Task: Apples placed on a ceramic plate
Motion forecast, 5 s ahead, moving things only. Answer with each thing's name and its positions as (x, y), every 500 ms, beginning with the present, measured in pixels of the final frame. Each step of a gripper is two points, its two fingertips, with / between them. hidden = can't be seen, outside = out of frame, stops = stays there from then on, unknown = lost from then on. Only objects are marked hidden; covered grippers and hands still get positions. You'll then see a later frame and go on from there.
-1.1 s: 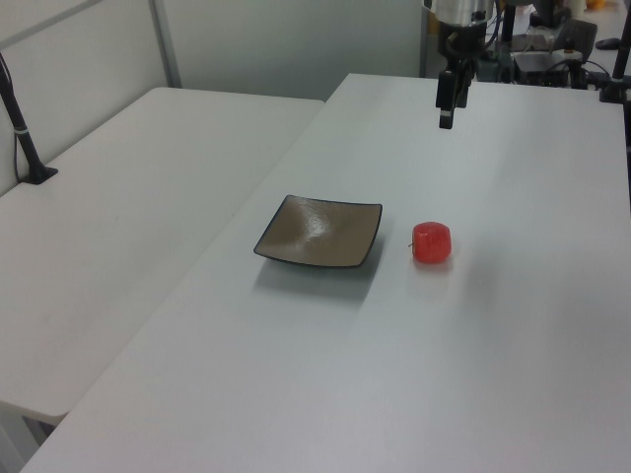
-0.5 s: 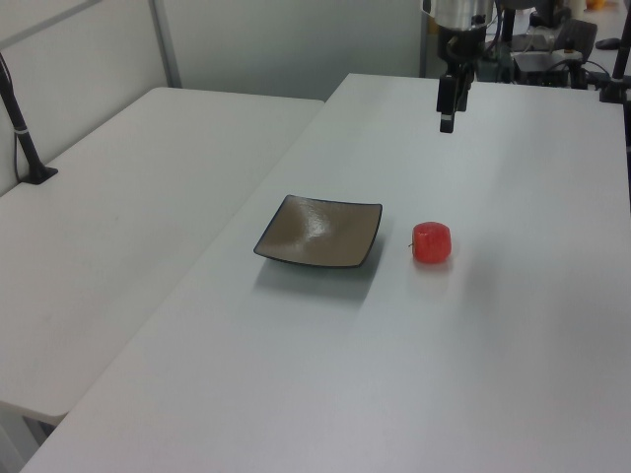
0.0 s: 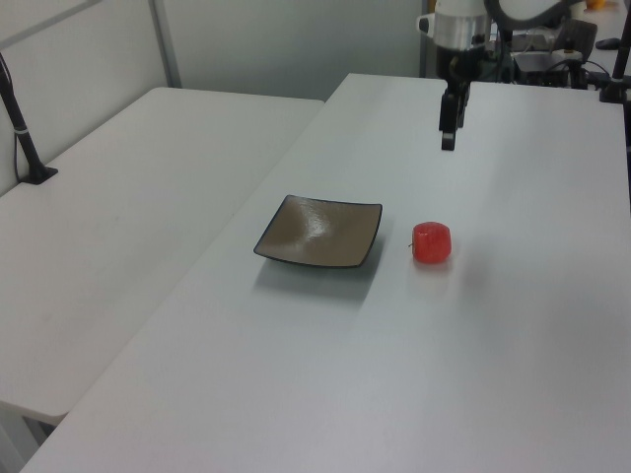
red apple: (431, 242) (431, 242) (431, 242) (431, 243) (422, 237) (392, 213) (357, 212) (342, 220) (330, 224) (314, 235) (313, 233)
gripper: (457, 128)/(448, 149) (449, 167)/(448, 191) (436, 203)/(437, 228) (433, 226)/(436, 253) (426, 227)/(428, 247) (399, 200)/(393, 217) (370, 197)/(355, 211) (370, 191)/(349, 212) (402, 181)/(392, 209) (449, 129)/(438, 152) (457, 106)/(443, 124)

